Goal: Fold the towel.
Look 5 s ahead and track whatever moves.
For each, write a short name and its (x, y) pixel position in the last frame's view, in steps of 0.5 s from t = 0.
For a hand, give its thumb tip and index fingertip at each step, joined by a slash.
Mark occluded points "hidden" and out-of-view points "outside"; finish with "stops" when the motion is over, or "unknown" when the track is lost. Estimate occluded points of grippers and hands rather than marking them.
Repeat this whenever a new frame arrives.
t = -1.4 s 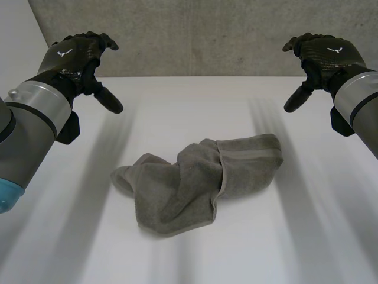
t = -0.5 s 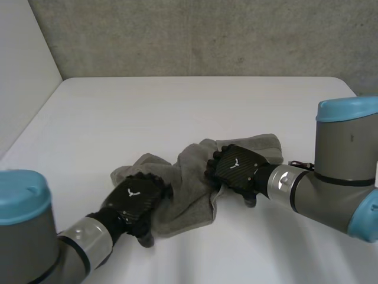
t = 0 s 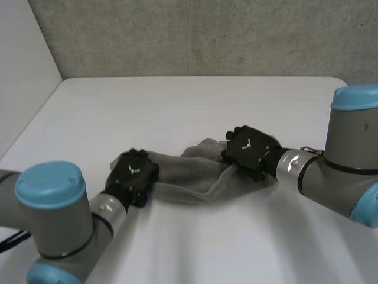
gray towel: (198, 172) (199, 164) (201, 157) (203, 150) (202, 153) (202, 157) (204, 157) (206, 158) (202, 157) stops
left robot hand: (148, 192)/(155, 177) (140, 191)/(146, 175) (132, 190)/(137, 172) (123, 188)/(128, 170) (120, 182)/(126, 166) (116, 176)/(123, 162) (108, 170)/(115, 156) (106, 169)/(114, 156) (99, 166)/(106, 153) stops
right robot hand: (241, 172)/(224, 157) (263, 176)/(240, 154) (285, 179)/(256, 150) (308, 183)/(272, 147) (308, 188)/(276, 153) (308, 193)/(279, 159) (295, 154)/(281, 141) (295, 160)/(270, 143) (304, 162)/(280, 143) (302, 196)/(276, 165) (297, 185)/(275, 162)

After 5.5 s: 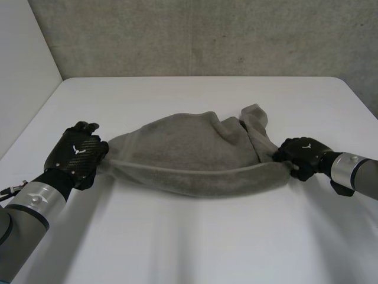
gray towel: (197, 157) (203, 160) (204, 139) (189, 149) (191, 151) (199, 149) (206, 146) (210, 147) (212, 150) (214, 152) (214, 154)
left robot hand: (99, 166)/(106, 153) (99, 166)/(106, 153) (78, 130)/(85, 115) (79, 100)/(86, 88) (84, 108)/(90, 97) (87, 125)/(93, 115) (90, 142)/(96, 133) (96, 141)/(102, 131) (102, 135)/(108, 124) (109, 128)/(115, 118) (100, 127)/(108, 96)
right robot hand: (292, 173)/(275, 159) (298, 181)/(281, 162) (334, 133)/(321, 115) (319, 117)/(306, 100) (312, 134)/(299, 118) (311, 156)/(298, 140) (309, 178)/(297, 163) (308, 167)/(296, 152) (308, 147)/(295, 134) (307, 127)/(295, 115) (314, 116)/(299, 82)

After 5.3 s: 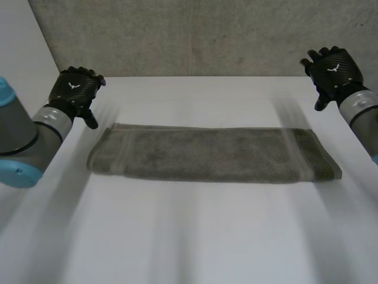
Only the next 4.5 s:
gray towel: (214, 154) (214, 154) (225, 156) (237, 158) (234, 160) (217, 161) (214, 162) (221, 164) (227, 169) (228, 175)
left robot hand: (95, 127)/(104, 83) (108, 156)/(116, 109) (106, 159)/(114, 111) (104, 161)/(112, 113) (103, 163)/(111, 114) (105, 165)/(114, 116) (111, 169)/(120, 120) (118, 171)/(129, 121) (129, 171)/(143, 119) (145, 171)/(162, 116)
right robot hand: (318, 109)/(302, 62) (318, 173)/(303, 139) (307, 147)/(293, 118) (296, 121)/(283, 98) (234, 122)/(221, 106) (225, 156)/(205, 120) (262, 176)/(245, 146) (281, 184)/(271, 168) (259, 191)/(248, 176) (211, 204)/(196, 190)

